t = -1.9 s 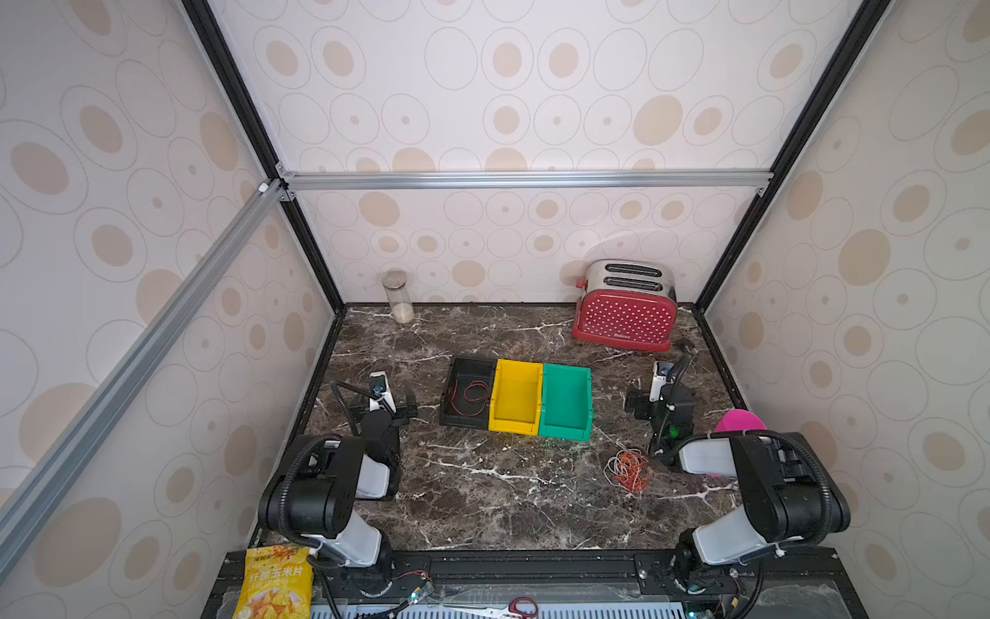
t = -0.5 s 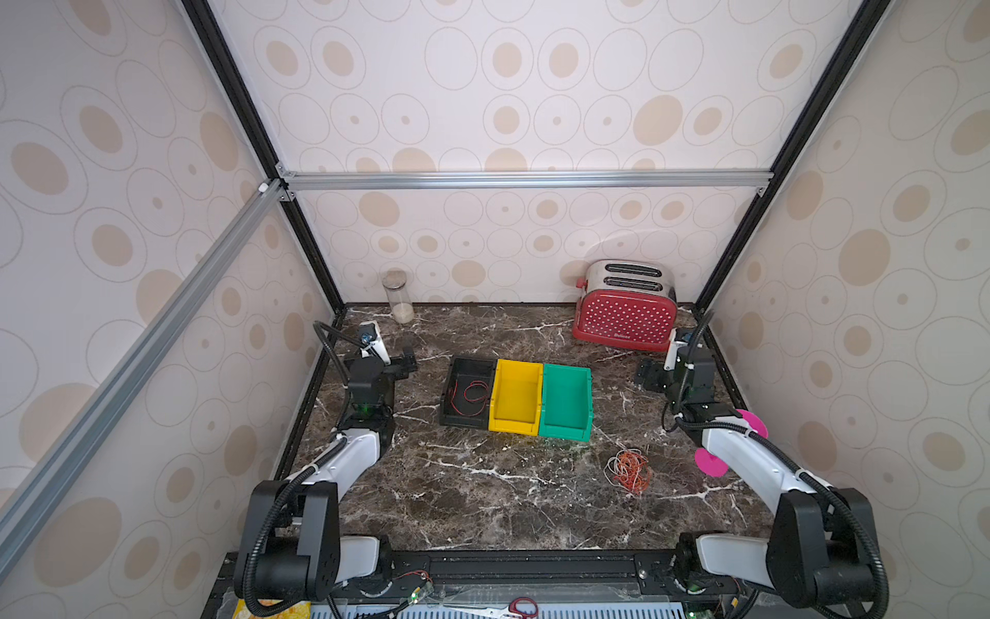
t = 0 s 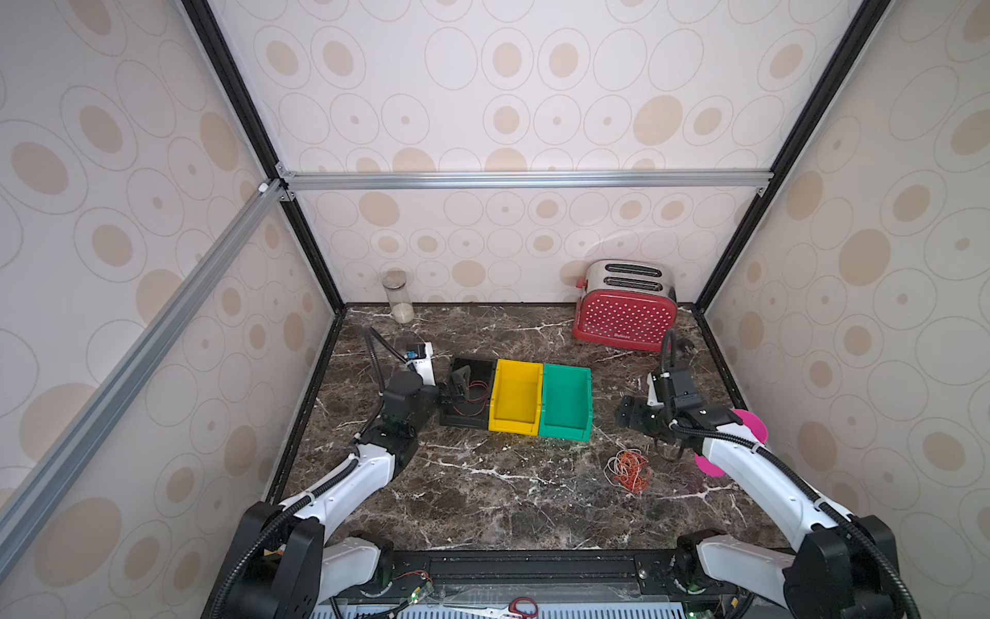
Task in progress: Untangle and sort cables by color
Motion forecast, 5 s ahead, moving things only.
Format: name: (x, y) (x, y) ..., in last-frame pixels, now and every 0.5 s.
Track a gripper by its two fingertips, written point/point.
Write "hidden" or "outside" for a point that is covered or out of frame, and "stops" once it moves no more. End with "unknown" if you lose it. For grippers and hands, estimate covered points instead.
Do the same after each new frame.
orange cable: (631, 472) (630, 475) (605, 475) (569, 472) (548, 470) stops
red cable: (631, 475) (628, 481) (602, 480) (566, 476) (544, 473) (545, 472) (546, 472) (547, 472) (546, 471) stops
white cable: (623, 467) (620, 470) (597, 469) (561, 464) (540, 461) (540, 461) (541, 461) (541, 461) (540, 461) (535, 461) (529, 461)
robot's left gripper: (434, 371)/(466, 368) (461, 404)/(490, 403) (473, 415)/(499, 418) (483, 422)/(506, 430) (490, 435)/(512, 443) (503, 451)/(523, 459) (518, 454)/(534, 460) (531, 456)/(540, 460) (536, 459)/(536, 459) (522, 455)/(522, 455) (508, 455)/(508, 455)
robot's right gripper: (616, 412)/(647, 423) (613, 466)/(626, 469) (588, 463)/(588, 463) (545, 457)/(545, 457) (550, 463)/(559, 462) (545, 453)/(556, 452) (553, 452)/(563, 451) (557, 453)/(557, 453) (568, 445)/(568, 445) (598, 432)/(598, 432) (615, 423)/(615, 423)

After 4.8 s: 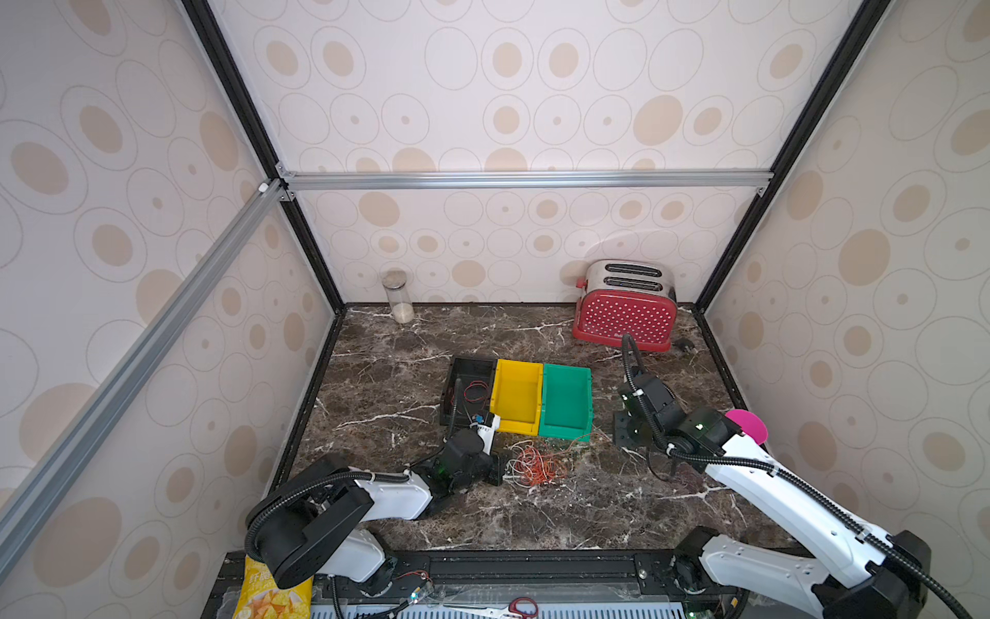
orange cable: (549, 466) (548, 457) (546, 448) (544, 442) (543, 442) (544, 444) (544, 446) (544, 456) (542, 462) (534, 463) (521, 460)
red cable: (540, 470) (536, 469) (532, 468) (531, 465) (530, 463) (530, 463) (529, 463) (531, 465) (534, 467) (528, 465) (517, 461)
robot's left gripper: (512, 455)/(512, 455) (503, 454)/(509, 456) (511, 447)/(530, 456) (510, 464)/(527, 471) (519, 464)/(520, 465) (512, 464)/(512, 464) (502, 461)/(515, 466) (513, 440)/(533, 448) (528, 453)/(542, 460) (530, 453)/(532, 455) (511, 453)/(512, 454)
robot's right gripper: (622, 423)/(622, 423) (598, 425)/(598, 425) (578, 418)/(578, 418) (571, 401)/(571, 401) (581, 390)/(581, 390) (629, 372)/(629, 372) (626, 378)/(626, 378) (610, 417)/(610, 417) (608, 454)/(617, 454) (580, 445)/(603, 442) (611, 447)/(635, 447)

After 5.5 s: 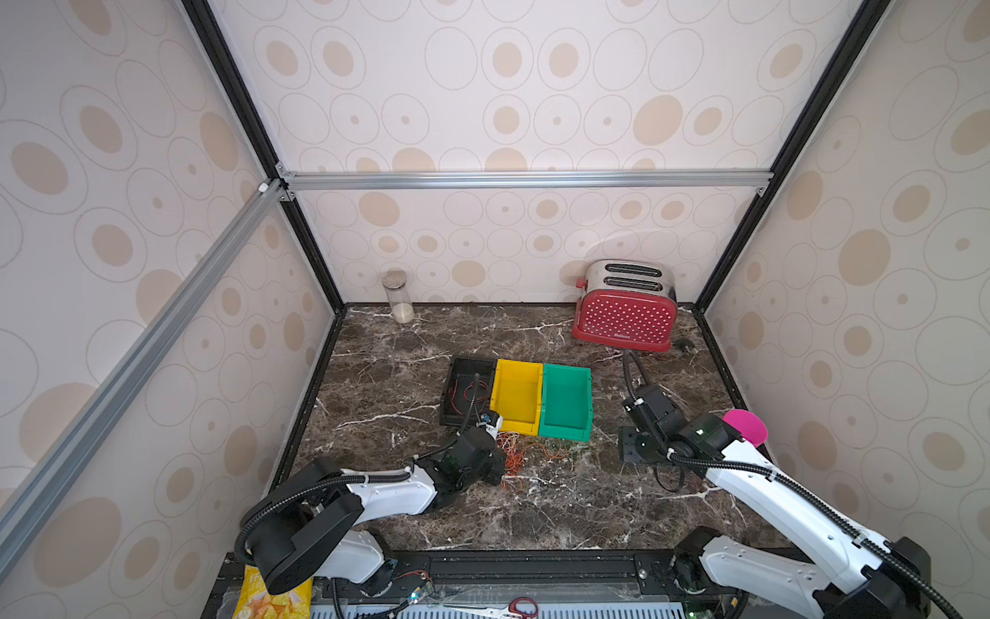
orange cable: (512, 458) (513, 464) (513, 467) (510, 463) (519, 449) (545, 443) (557, 445) (555, 448) (544, 455) (513, 458) (489, 460)
red cable: (509, 458) (510, 464) (510, 467) (504, 465) (497, 460) (489, 457) stops
white cable: (506, 450) (507, 454) (506, 455) (501, 452) (496, 448) (491, 445) (484, 440) stops
robot's left gripper: (502, 453)/(502, 453) (507, 460)/(508, 460) (507, 461)/(507, 461) (498, 460)/(499, 460) (486, 456)/(487, 456) (476, 454)/(476, 454) (467, 450)/(467, 450) (454, 452)/(465, 451) (453, 441)/(480, 441) (460, 444)/(486, 447) (463, 442)/(487, 445)
robot's right gripper: (620, 444)/(644, 446) (533, 446)/(547, 445) (509, 445)/(519, 444) (523, 444)/(523, 444) (567, 426)/(567, 426) (624, 420)/(624, 420) (649, 421)/(649, 421) (636, 417)/(636, 417) (603, 452)/(609, 453) (591, 445)/(611, 445) (515, 461)/(532, 457)

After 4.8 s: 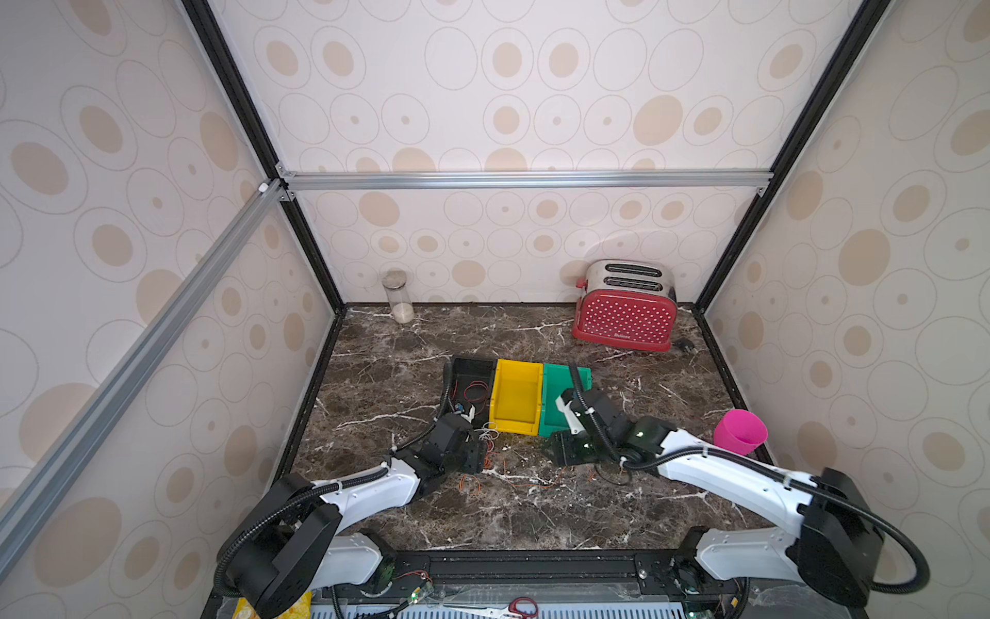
orange cable: (492, 460) (486, 461) (487, 461) (488, 460) (500, 456) (519, 451) (538, 445) (543, 445) (544, 445) (538, 447) (528, 448)
red cable: (484, 455) (486, 455) (486, 455) (485, 456) (494, 456) (510, 454) (526, 452) (530, 452) (532, 453) (526, 453) (517, 453)
white cable: (481, 441) (483, 441) (485, 441) (485, 441) (489, 442) (494, 443) (499, 444) (505, 445) stops
robot's left gripper: (462, 444)/(486, 447) (462, 441)/(486, 443) (461, 440)/(485, 442) (466, 441)/(478, 442) (469, 435)/(478, 435) (463, 440)/(470, 439) (460, 429)/(478, 428) (483, 427)/(503, 430) (506, 446)/(528, 450) (515, 444)/(524, 445) (509, 443)/(509, 443)
robot's right gripper: (544, 451)/(561, 448) (500, 465)/(513, 463) (504, 470)/(504, 470) (517, 455)/(517, 455) (564, 426)/(564, 426) (619, 407)/(619, 407) (595, 416)/(595, 416) (553, 437)/(553, 437) (570, 434)/(570, 434) (587, 430)/(587, 430) (602, 442)/(602, 442)

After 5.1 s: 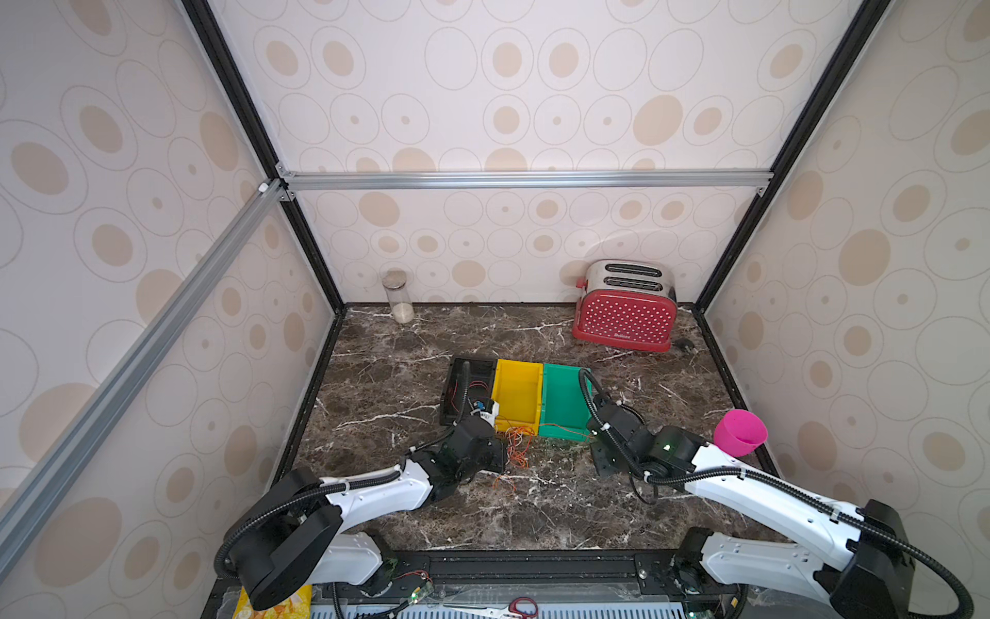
orange cable: (526, 449) (508, 462) (502, 467) (500, 471) (498, 481) (498, 483) (499, 483) (505, 478) (532, 461) (554, 461) (562, 467)
red cable: (515, 453) (507, 457) (506, 458) (507, 459) (510, 459) (513, 458) (514, 457) (517, 459) (526, 470) (539, 479) (546, 481)
white cable: (507, 444) (501, 449) (500, 450) (501, 452) (503, 457) (504, 458) (504, 458) (506, 460) (513, 469) (526, 475) (531, 477)
robot's left gripper: (507, 443)/(507, 443) (492, 456)/(492, 456) (488, 461)/(488, 461) (490, 463)/(490, 463) (502, 465)/(502, 465) (499, 464)/(499, 464) (499, 462)/(499, 462) (501, 463)/(501, 463) (512, 477)/(512, 477) (522, 485)/(522, 485) (527, 493)/(527, 493)
robot's right gripper: (604, 446)/(604, 446) (601, 465)/(601, 465) (559, 466)/(570, 460) (536, 457)/(550, 445) (524, 462)/(536, 450) (530, 460)/(544, 449) (532, 458)/(542, 453) (546, 434)/(546, 434) (572, 404)/(572, 404) (593, 389)/(593, 389) (615, 396)/(615, 396)

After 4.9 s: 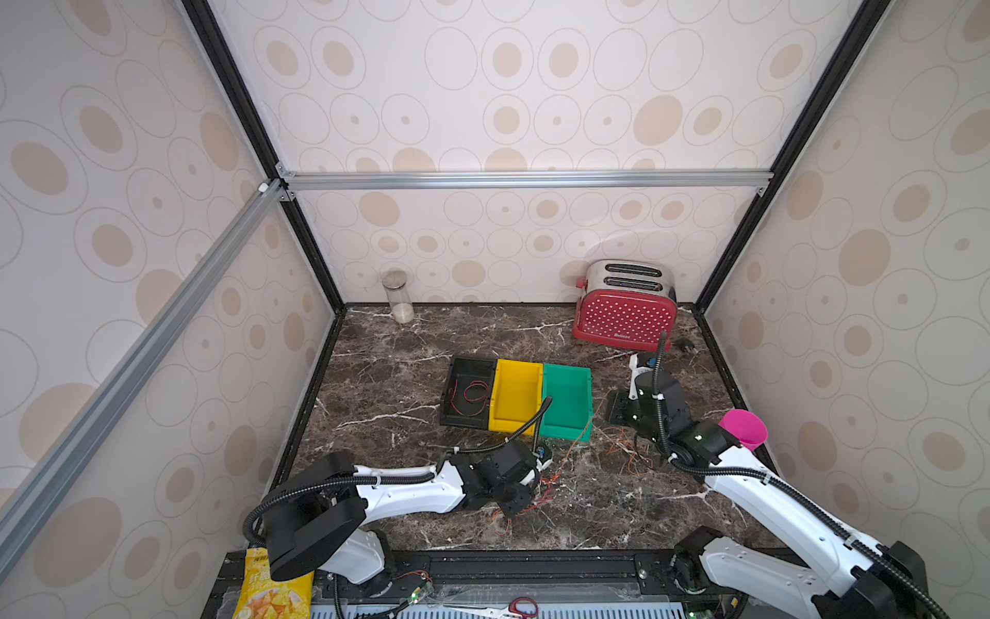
orange cable: (562, 466) (562, 473) (556, 480) (552, 483) (551, 486) (544, 488) (533, 491) (527, 492) (523, 491) (518, 490) (512, 489)
red cable: (546, 481) (546, 480) (545, 480) (544, 481) (545, 480) (540, 481) (540, 481) (540, 481) (535, 477) (530, 472) (524, 467)
robot's left gripper: (527, 492)/(527, 492) (521, 481)/(528, 489) (523, 456)/(543, 474) (534, 464)/(555, 477) (533, 478)/(540, 483) (531, 483)/(531, 484) (529, 482)/(529, 483) (530, 482)/(530, 482) (536, 494)/(536, 494) (536, 493)/(536, 493) (518, 468)/(519, 468)
robot's right gripper: (610, 394)/(610, 394) (615, 413)/(615, 413) (615, 440)/(615, 440) (613, 444)/(613, 444) (613, 449)/(621, 452) (592, 454)/(603, 454) (558, 459)/(569, 461) (550, 467)/(553, 469) (547, 454)/(547, 454) (554, 449)/(554, 449) (597, 451)/(599, 451)

